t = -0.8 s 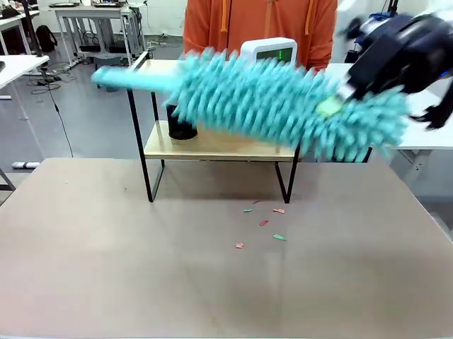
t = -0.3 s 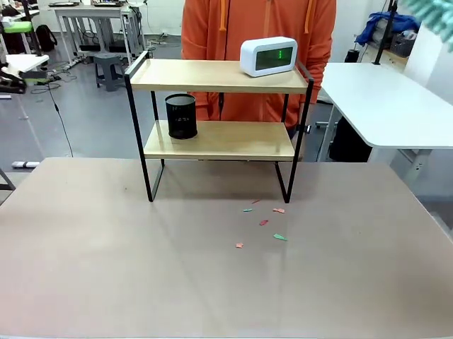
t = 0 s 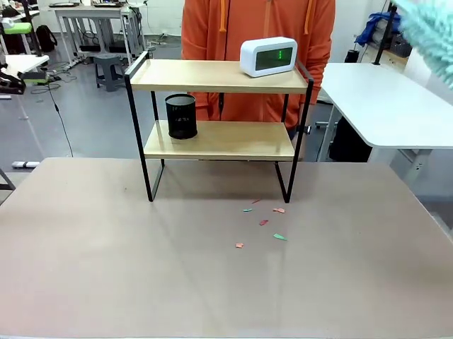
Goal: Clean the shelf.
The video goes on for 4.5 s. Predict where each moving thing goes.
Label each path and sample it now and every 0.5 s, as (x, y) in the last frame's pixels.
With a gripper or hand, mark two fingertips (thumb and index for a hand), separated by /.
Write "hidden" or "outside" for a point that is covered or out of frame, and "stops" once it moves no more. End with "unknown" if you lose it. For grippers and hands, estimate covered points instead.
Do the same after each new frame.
turquoise microfiber duster: (433, 38) (414, 113) (408, 131) (408, 131) (385, 107) (357, 78) (329, 48) (297, 39) (269, 35) (265, 34)
human hand: (297, 162)/(300, 168) (299, 159)/(303, 165) (356, 131)/(373, 137) (363, 128)/(379, 131) (350, 118)/(360, 123) (336, 105)/(341, 111) (322, 92)/(321, 100) (297, 88)/(294, 96) (274, 87)/(270, 95) (273, 86)/(269, 94)
robot's left gripper: (31, 30)/(50, 76) (24, 28)/(44, 75) (24, 29)/(44, 75) (24, 29)/(44, 75) (24, 29)/(44, 75) (24, 29)/(44, 75) (59, 82)/(77, 125) (90, 107)/(103, 147) (86, 106)/(100, 146) (86, 106)/(100, 146)
robot's right gripper: outside (426, 122)/(428, 113) (408, 139)/(410, 131) (410, 137)/(412, 129) (409, 139)/(412, 127) (409, 149)/(417, 110) (377, 139)/(386, 93) (335, 141)/(342, 94) (344, 136)/(352, 88) (344, 136)/(352, 89)

